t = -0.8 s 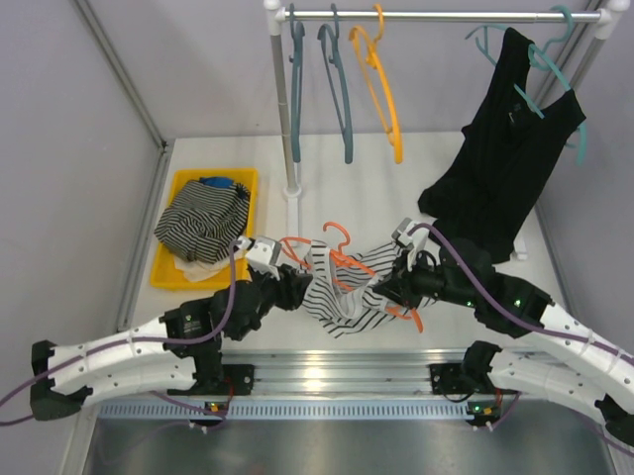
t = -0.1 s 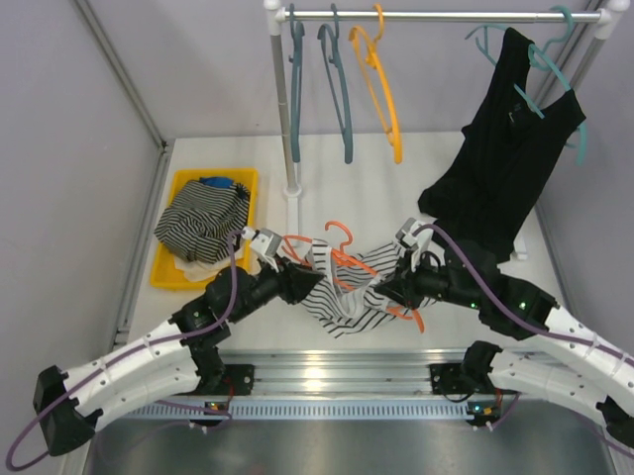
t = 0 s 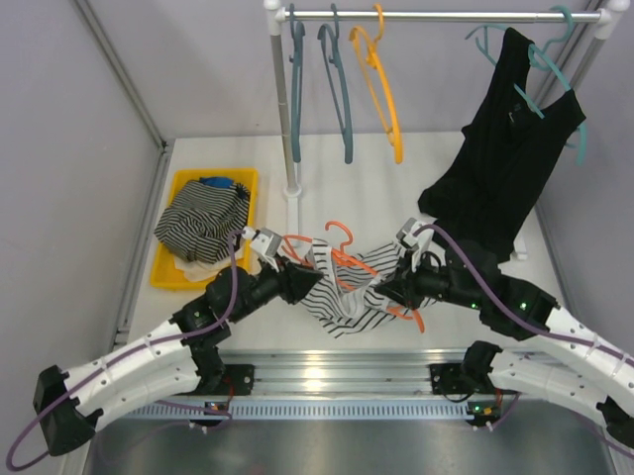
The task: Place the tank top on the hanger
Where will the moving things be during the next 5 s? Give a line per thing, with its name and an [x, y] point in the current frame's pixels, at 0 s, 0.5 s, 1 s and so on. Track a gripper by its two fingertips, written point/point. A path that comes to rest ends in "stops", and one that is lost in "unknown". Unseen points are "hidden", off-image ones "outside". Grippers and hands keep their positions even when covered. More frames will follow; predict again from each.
black-and-white striped tank top: [353, 290] [350, 288] [353, 287] [365, 284] [383, 284] [403, 285] [413, 268] [419, 249] [424, 226] [437, 198] [449, 172]
orange plastic hanger: [353, 272] [357, 271] [369, 265] [382, 248] [407, 246] [437, 252] [457, 227] [461, 192] [468, 156] [482, 127] [497, 98]
robot's left gripper: [316, 269]/[322, 273] [313, 249]/[313, 249] [314, 224]/[314, 224] [303, 190]/[315, 195] [289, 173]/[304, 180] [289, 179]/[304, 186] [297, 195]/[311, 202] [302, 203]/[316, 211] [306, 208]/[319, 215] stops
robot's right gripper: [376, 286]/[378, 284] [380, 285]/[381, 283] [386, 281]/[387, 279] [406, 261]/[407, 258] [446, 237]/[447, 234] [459, 264]/[461, 262] [471, 246]/[473, 246] [457, 207]/[460, 207] [474, 163]/[477, 163] [491, 135]/[494, 136] [510, 104]/[511, 105]

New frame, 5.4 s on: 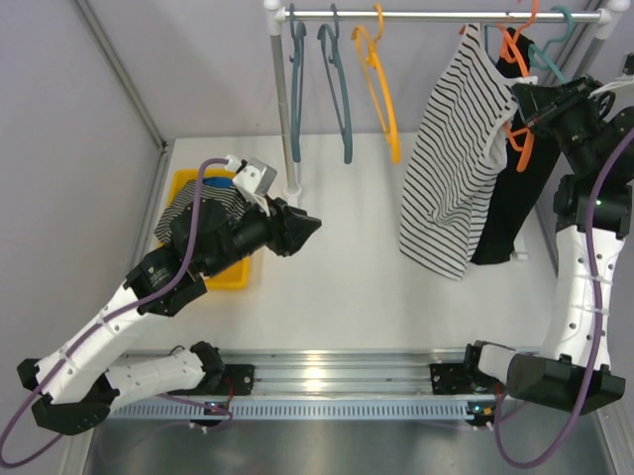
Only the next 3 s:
robot's left gripper: [306, 212]/[319, 220] [306, 212]/[319, 220] [307, 213]/[320, 220] [308, 216]/[321, 224] [307, 222]/[320, 229] [303, 236]/[316, 242] [285, 257]/[298, 260]
robot's right gripper: [518, 85]/[520, 86] [512, 94]/[513, 95] [510, 101]/[519, 106] [515, 109]/[535, 119] [508, 122]/[538, 130] [394, 217]/[421, 213] [382, 269]/[410, 265]

